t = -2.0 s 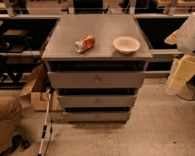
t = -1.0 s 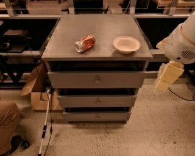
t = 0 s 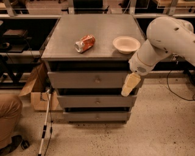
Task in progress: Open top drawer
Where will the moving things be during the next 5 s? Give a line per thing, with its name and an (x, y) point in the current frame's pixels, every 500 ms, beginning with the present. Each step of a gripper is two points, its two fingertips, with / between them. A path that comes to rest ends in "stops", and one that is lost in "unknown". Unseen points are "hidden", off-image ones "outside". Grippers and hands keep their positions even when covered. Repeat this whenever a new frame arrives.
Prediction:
robot gripper: (124, 95)/(129, 62) (120, 94)/(125, 63) (114, 95)/(120, 67) (111, 95)/(117, 69) (108, 93)/(115, 68) (107, 93)/(114, 68) (107, 92)/(114, 69) (109, 83)/(112, 74) (110, 81)/(112, 76) (110, 81)/(112, 77) (110, 83)/(112, 78)

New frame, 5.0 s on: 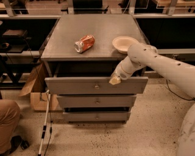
gray top drawer: (97, 72) (97, 73) (97, 74) (97, 74) (97, 76) (97, 79) (97, 82) (97, 83) (97, 85) (97, 86) (97, 86)
robot gripper: (110, 83)/(112, 78) (110, 84)/(112, 79) (111, 85)/(112, 80) (113, 99)/(116, 80) (118, 112)/(121, 81) (119, 108)/(121, 86) (120, 99)/(122, 93) (120, 101)/(122, 95) (120, 103)/(122, 97) (121, 105)/(122, 99) (121, 117)/(123, 97)

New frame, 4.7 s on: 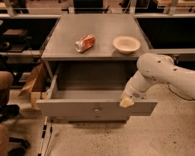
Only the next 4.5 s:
gray top drawer: (97, 86) (97, 86) (97, 87) (97, 89) (97, 91) (97, 93) (97, 95) (97, 98) (97, 99) (97, 100)
robot gripper: (121, 105)/(122, 99) (121, 123)/(123, 97) (122, 133)/(125, 97) (123, 129)/(126, 101) (124, 122)/(126, 106) (125, 118)/(127, 110) (126, 121)/(127, 114) (127, 126)/(128, 118) (129, 131)/(129, 120) (130, 135)/(130, 121)

